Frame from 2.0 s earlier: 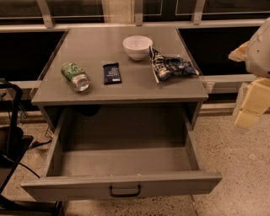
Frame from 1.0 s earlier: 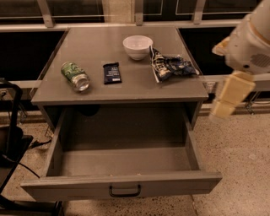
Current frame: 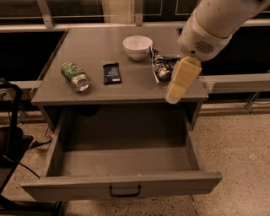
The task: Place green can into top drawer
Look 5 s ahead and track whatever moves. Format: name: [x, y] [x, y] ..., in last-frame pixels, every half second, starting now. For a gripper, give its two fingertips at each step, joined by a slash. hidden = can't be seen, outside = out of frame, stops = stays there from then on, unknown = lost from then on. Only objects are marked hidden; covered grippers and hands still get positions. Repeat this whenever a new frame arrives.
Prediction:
robot gripper with yellow fingers: [171, 101]/[178, 42] [149, 94]/[161, 36] [133, 90]/[147, 33] [134, 91]/[149, 35] [126, 93]/[144, 40] [112, 95]/[132, 45] [100, 97]/[119, 49] [89, 97]/[106, 51] [81, 99]/[96, 53] [75, 100]/[89, 55] [71, 99]/[88, 56]

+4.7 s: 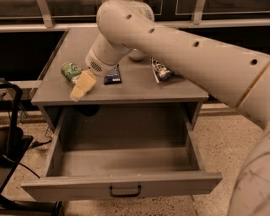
robot gripper with yellow fingers: [74, 100]/[89, 55] [70, 99]/[87, 56] [68, 98]/[85, 57] [67, 98]/[83, 57] [66, 98]/[81, 58] [67, 98]/[82, 58] [66, 95]/[82, 55] [64, 92]/[83, 53] [66, 93]/[88, 54] [68, 94]/[92, 56] [72, 94]/[94, 57]

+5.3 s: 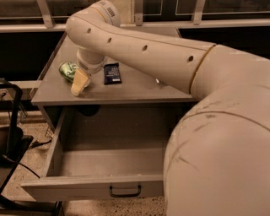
green can: [75, 74] [76, 71] [80, 65] [78, 68] [75, 72] [75, 71] [78, 67] [78, 67] [78, 67] [77, 68] [77, 69]
robot gripper with yellow fingers: [75, 94]/[95, 57] [77, 93]/[95, 56] [79, 92]/[92, 55] [83, 90]/[94, 53] [85, 89]/[99, 52] [84, 87]/[102, 51] [80, 85]/[100, 51] [76, 84]/[97, 52] [73, 84]/[94, 53] [72, 82]/[90, 56] [75, 78]/[84, 64]

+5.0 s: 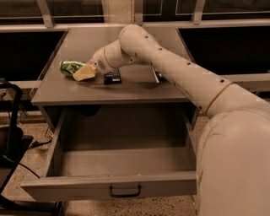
green can: [77, 69] [76, 69] [76, 69] [76, 63] [75, 57] [78, 54] [87, 56] [89, 58] [90, 60] [97, 70] [108, 82]
robot gripper with yellow fingers: [75, 78]/[84, 64] [75, 77]/[83, 64] [76, 78]/[83, 64] [76, 73]/[84, 57] [76, 68]/[85, 50] [80, 65]/[89, 46] [89, 67]/[100, 48] [90, 70]/[101, 49] [91, 72]/[103, 51] [97, 82]/[109, 59] [108, 94]/[121, 70]

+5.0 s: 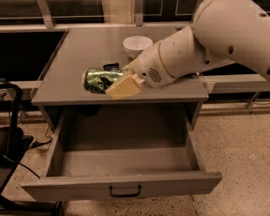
green can: [108, 82] [115, 100] [117, 109] [116, 116] [114, 127] [111, 132] [109, 135] [111, 143] [112, 148] [114, 148] [118, 149]
robot gripper with yellow fingers: [108, 94]/[121, 70] [114, 113]/[125, 89] [116, 121]/[126, 99] [116, 128]/[125, 106] [114, 140]/[122, 119] [111, 143]/[118, 123] [110, 146]/[116, 126] [111, 153]/[118, 133] [113, 158]/[119, 139] [114, 158]/[120, 139] [119, 158]/[124, 140]

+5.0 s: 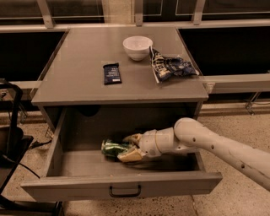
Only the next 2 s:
robot gripper with yellow fingers: [119, 158]/[124, 140] [118, 158]/[123, 140] [118, 158]/[123, 140] [119, 161]/[125, 137] [121, 171]/[132, 129]

